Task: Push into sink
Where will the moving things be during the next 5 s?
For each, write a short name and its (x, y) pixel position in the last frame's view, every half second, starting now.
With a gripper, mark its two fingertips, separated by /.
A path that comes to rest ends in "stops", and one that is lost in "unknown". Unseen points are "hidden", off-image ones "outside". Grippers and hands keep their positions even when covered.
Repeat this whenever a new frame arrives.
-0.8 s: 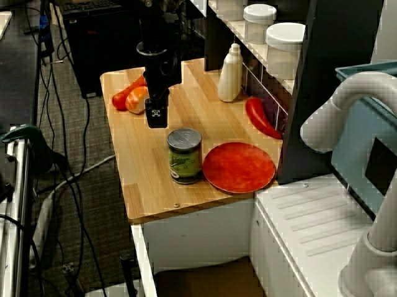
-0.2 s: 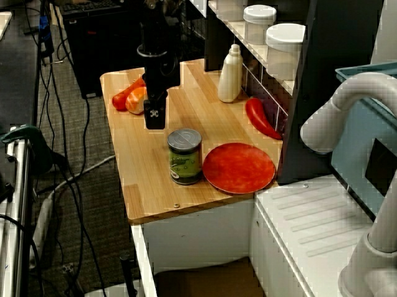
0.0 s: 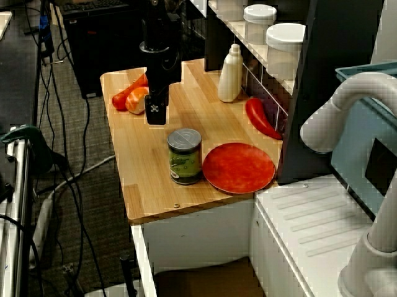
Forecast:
green-labelled tin can: (185, 157) (185, 157) (185, 157) (185, 157) (185, 157) (185, 157) (185, 157) (189, 170) (194, 179) (196, 182) (197, 184)
black robot gripper: (156, 123)/(163, 100) (158, 123)/(170, 103) (158, 122)/(172, 103) (154, 119)/(169, 102) (151, 116)/(166, 100) (155, 137)/(171, 120) (155, 159)/(176, 144) (148, 178)/(171, 166) (142, 192)/(167, 181) (134, 198)/(162, 188) (126, 207)/(155, 196)

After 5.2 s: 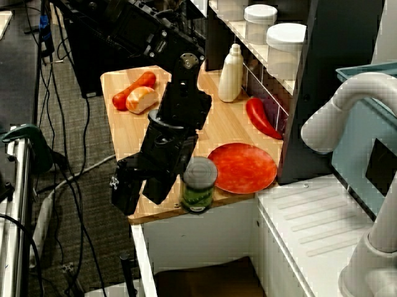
green-labelled tin can: (198, 185) (228, 240) (257, 295) stops
black robot gripper: (123, 212)/(154, 200) (120, 211)/(150, 198) (117, 210)/(146, 195) stops

